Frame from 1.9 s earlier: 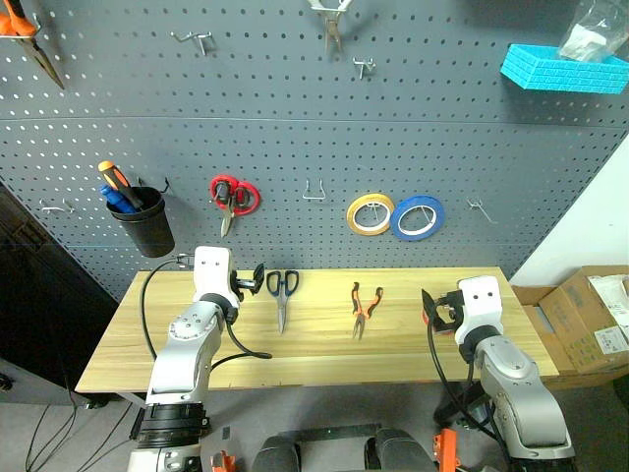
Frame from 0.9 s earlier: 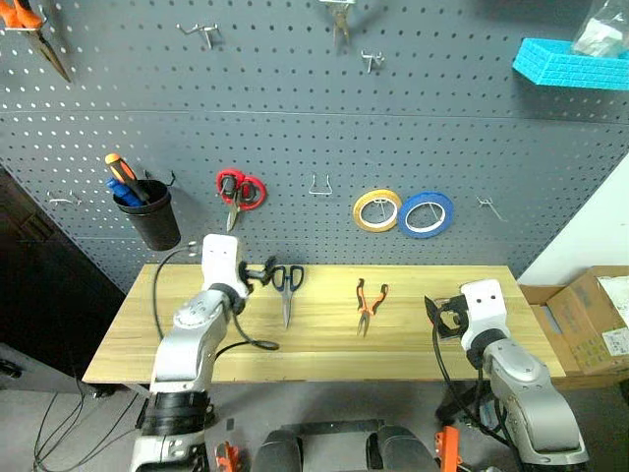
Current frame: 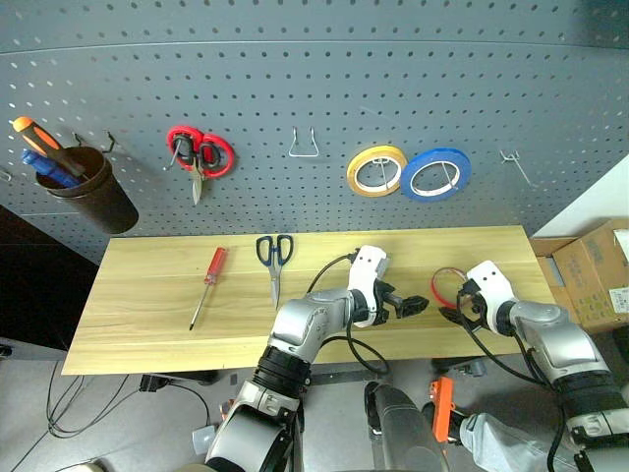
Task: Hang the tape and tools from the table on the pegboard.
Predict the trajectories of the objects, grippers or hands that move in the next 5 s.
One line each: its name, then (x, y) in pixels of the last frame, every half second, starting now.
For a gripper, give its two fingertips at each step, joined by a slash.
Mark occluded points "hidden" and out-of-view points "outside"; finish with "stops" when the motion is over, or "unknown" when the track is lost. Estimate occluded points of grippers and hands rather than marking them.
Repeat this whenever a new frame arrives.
red tape roll: (451, 288) (451, 284) (451, 280) (472, 301) (513, 230) (511, 206) (490, 203) (468, 200) (465, 196) (471, 195) (487, 194)
orange and black pliers: (369, 283) (368, 280) (368, 277) (374, 279) (358, 288) (345, 300) (341, 300) (337, 300) (342, 299) (353, 296) (361, 294)
blue-handled scissors: (274, 265) (273, 263) (272, 261) (279, 261) (272, 278) (259, 292) (255, 296) (251, 299) hidden hidden (275, 285)
red-handled screwdriver: (209, 283) (208, 282) (207, 281) (214, 279) (209, 299) (198, 317) (193, 322) (189, 327) (195, 322) (205, 312) (212, 303)
left gripper: (387, 284)/(429, 301) (380, 286)/(420, 303) (372, 288)/(412, 304) (381, 284)/(421, 302) (425, 229)/(460, 254) (433, 195)/(470, 215) (425, 191)/(462, 210) (417, 187)/(454, 205) (405, 189)/(442, 205) (389, 195)/(426, 209) (369, 213)/(408, 225)
right gripper: (439, 309)/(467, 287) (439, 299)/(460, 285) (439, 290)/(453, 283) (460, 314)/(466, 311) (483, 242)/(490, 240) (486, 218)/(493, 216) (467, 216)/(475, 213) (449, 213)/(456, 210) (442, 213)/(457, 209) (440, 218)/(469, 212) (427, 240)/(464, 233)

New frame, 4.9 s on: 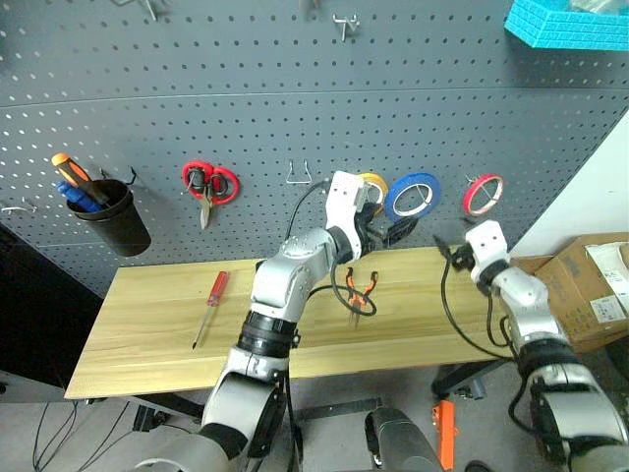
red tape roll: (483, 195) (504, 191) (525, 187) (526, 182) (519, 178) (520, 179) (521, 180) (524, 181) (527, 182) (529, 182) (523, 189)
orange and black pliers: (359, 295) (368, 290) (377, 285) (373, 283) stops
blue-handled scissors: (274, 287) (281, 275) (287, 263) (284, 262) (282, 262) (282, 262) (282, 262) (283, 261) (284, 260) (284, 260) (286, 265)
red-handled screwdriver: (211, 306) (217, 293) (222, 280) (220, 279) (217, 279) (217, 279) (217, 279) (217, 279) (218, 278) (218, 277) (221, 282)
left gripper: (380, 205)/(419, 217) (325, 246)/(365, 255) (269, 287)/(311, 292) (263, 291)/(305, 295) (258, 292)/(300, 295) (255, 294)/(297, 297) (252, 295)/(294, 298) (250, 296)/(292, 299) (248, 297)/(290, 300) (241, 301)/(283, 303) (241, 303)/(282, 306)
right gripper: (433, 235)/(471, 227) (401, 261)/(435, 256) (368, 286)/(399, 285) (364, 284)/(393, 283) (361, 275)/(388, 275) (361, 280)/(386, 280) (360, 280)/(383, 280) (359, 278)/(380, 278) (360, 284)/(378, 284) (363, 289)/(375, 289) (364, 291)/(373, 291)

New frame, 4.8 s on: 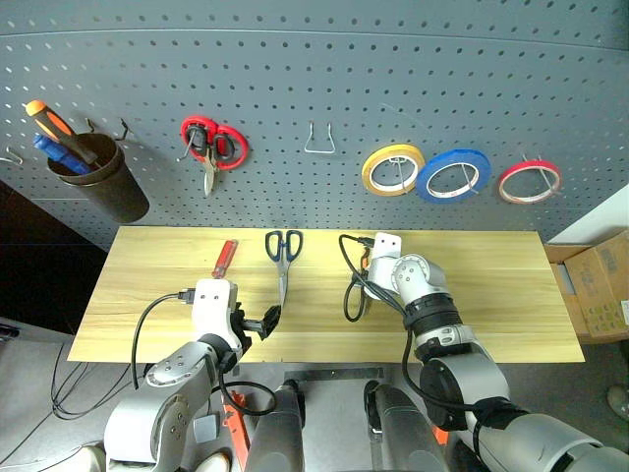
red tape roll: (529, 182) (515, 200) (503, 217) (494, 222) (469, 217) (479, 222) (488, 223) (508, 222) (517, 213) (520, 208) (523, 204)
orange and black pliers: (374, 280) (371, 284) (365, 283) (350, 268) (350, 225) (329, 117) (320, 126) (329, 143) (332, 129) (343, 101) (360, 83)
blue-handled scissors: (284, 260) (288, 273) (292, 284) (291, 290) (279, 296) (283, 296) (288, 294) (298, 285) (298, 276) (300, 271) (301, 268)
red-handled screwdriver: (218, 277) (226, 288) (232, 297) hidden hidden hidden (233, 307) (242, 293) (241, 283) (242, 279) (242, 276)
left gripper: (237, 303)/(279, 306) (246, 304)/(287, 307) (255, 302)/(294, 306) (266, 280)/(305, 286) (283, 230)/(322, 238) (260, 197)/(302, 202) (256, 203)/(297, 207) (242, 212)/(284, 216) stops
right gripper: (365, 290)/(374, 290) (363, 293)/(372, 293) (358, 292)/(367, 292) (344, 278)/(354, 277) (346, 242)/(360, 237) (320, 143)/(332, 141) (311, 149)/(322, 147) (319, 163)/(331, 162) (323, 152)/(335, 151) (332, 126)/(343, 125) (345, 106)/(356, 108)

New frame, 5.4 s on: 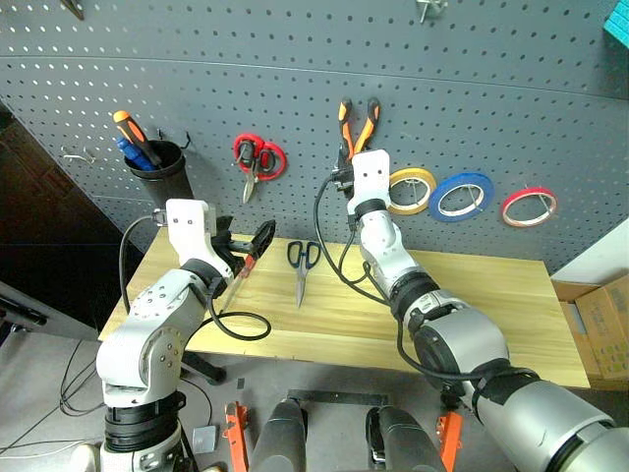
red tape roll: (529, 206) (525, 204) (520, 198) (520, 191) (518, 184) (513, 182) (515, 183) (521, 186) (526, 188) (527, 191) (522, 198)
orange and black pliers: (356, 137) (335, 151) (327, 151) (319, 144) (313, 137) (308, 137) (311, 137) (318, 137) (323, 138) (327, 140) (330, 147)
blue-handled scissors: (303, 268) (300, 268) (293, 269) (287, 266) (283, 263) (279, 261) (276, 251) (269, 233) (261, 229) (250, 213) (220, 200)
red-handled screwdriver: (243, 276) (241, 277) (233, 280) (224, 279) (218, 278) (215, 279) (217, 279) (223, 277) (227, 276) (230, 276) (232, 278)
left gripper: (231, 216)/(274, 220) (240, 213)/(282, 217) (247, 246)/(287, 250) (258, 270)/(295, 273) (269, 277)/(297, 278) (270, 274)/(283, 275) (270, 267)/(276, 268) (263, 254)/(270, 255) (254, 254)/(262, 255) (242, 242)/(253, 243) (216, 230)/(230, 231)
right gripper: (343, 150)/(355, 152) (328, 176)/(371, 162) (336, 248)/(368, 215) (335, 289)/(356, 244) (337, 303)/(349, 256) (340, 300)/(351, 253) (340, 290)/(355, 244) (336, 274)/(358, 229) (334, 256)/(363, 212) (337, 247)/(368, 204) (337, 233)/(368, 189)

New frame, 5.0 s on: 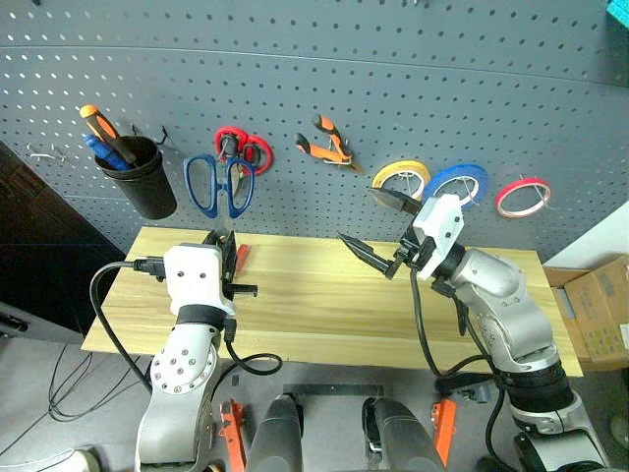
red tape roll: (522, 198) (519, 202) (518, 202) (519, 202) (519, 202) (518, 201) (519, 201) (527, 192) (541, 184) (525, 175) (521, 173)
orange and black pliers: (330, 147) (331, 152) (331, 152) (331, 152) (331, 152) (329, 151) (329, 151) (328, 142) (324, 130) (311, 126) (304, 126)
blue-handled scissors: (220, 200) (225, 187) (231, 183) (223, 180) (225, 179) (238, 184) (239, 177) (234, 167) (226, 157) (214, 158) (203, 158)
red-handled screwdriver: (232, 278) (234, 280) (234, 280) (234, 280) (234, 280) (233, 280) (233, 280) (231, 274) (222, 272) (214, 273) (214, 278)
left gripper: (216, 230)/(230, 231) (220, 216)/(234, 217) (227, 211)/(240, 212) (219, 208)/(232, 209) (220, 206)/(233, 207) (235, 211)/(247, 212) (216, 210)/(258, 211) (187, 280)/(226, 285) (203, 258)/(241, 261) (204, 264)/(231, 265) (213, 271)/(221, 274)
right gripper: (337, 233)/(368, 189) (340, 228)/(371, 184) (347, 229)/(378, 187) (349, 228)/(383, 185) (352, 226)/(386, 183) (355, 223)/(390, 181) (356, 226)/(392, 183) (317, 289)/(339, 244) (302, 293)/(321, 246) (312, 290)/(330, 244) (313, 281)/(334, 236)

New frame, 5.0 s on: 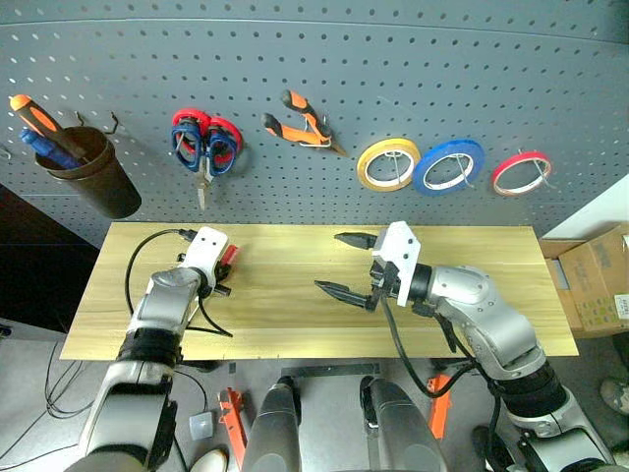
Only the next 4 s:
red tape roll: (521, 173) (525, 191) (528, 206) (531, 211) (523, 208) (515, 205) stops
orange and black pliers: (304, 126) (323, 139) (339, 149) (345, 152) (337, 152) (331, 152) (330, 153) stops
blue-handled scissors: (203, 158) (226, 164) (250, 170) (259, 172) (247, 174) (242, 176) (244, 176) (240, 177) (237, 177)
red-handled screwdriver: (214, 278) (203, 236) (126, 144) (106, 62) (127, 82) (129, 145) (153, 153) stops
left gripper: (213, 271)/(221, 274) (201, 226)/(212, 228) (120, 129)/(134, 130) (96, 31)/(109, 29) (118, 63)/(132, 61) (112, 132)/(132, 130) (118, 141)/(165, 139) (188, 179)/(234, 179) (218, 219)/(261, 220)
right gripper: (313, 281)/(334, 236) (311, 237)/(341, 197) (307, 218)/(341, 179) (308, 207)/(343, 170) (316, 204)/(352, 168) (323, 207)/(355, 170) (327, 214)/(360, 177) (353, 239)/(390, 206) (378, 258)/(421, 234)

